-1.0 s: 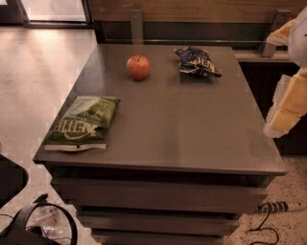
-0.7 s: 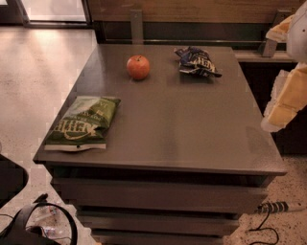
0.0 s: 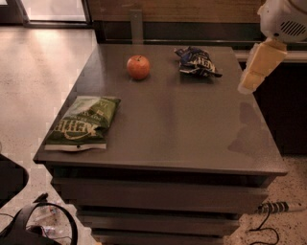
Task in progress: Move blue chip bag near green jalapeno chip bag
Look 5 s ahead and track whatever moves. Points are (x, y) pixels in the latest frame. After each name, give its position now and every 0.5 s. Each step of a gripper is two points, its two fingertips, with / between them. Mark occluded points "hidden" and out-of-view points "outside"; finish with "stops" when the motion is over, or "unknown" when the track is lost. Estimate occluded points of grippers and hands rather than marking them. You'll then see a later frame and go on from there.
robot gripper: (243, 90)/(259, 13) (229, 73)/(253, 14) (219, 65)/(246, 18) (206, 66)/(234, 27) (197, 71)/(224, 35) (190, 74)/(217, 41) (187, 75)/(213, 44) (184, 77)/(209, 47) (181, 77)/(204, 49) (182, 75)/(196, 54) (182, 73)/(190, 59)

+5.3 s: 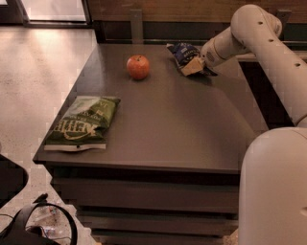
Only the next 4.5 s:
blue chip bag: (191, 59) (194, 58) (198, 58) (203, 59) (208, 60) (191, 73) (171, 89) (159, 96) (154, 99) (153, 101)
robot gripper: (182, 71)/(186, 63) (187, 67)/(188, 61) (192, 67)/(192, 61) (196, 68)/(196, 61) (201, 70)/(201, 62) (187, 84)/(187, 75) (168, 101)/(169, 91) (158, 108)/(157, 97) (153, 113)/(153, 101) (153, 115)/(152, 103)

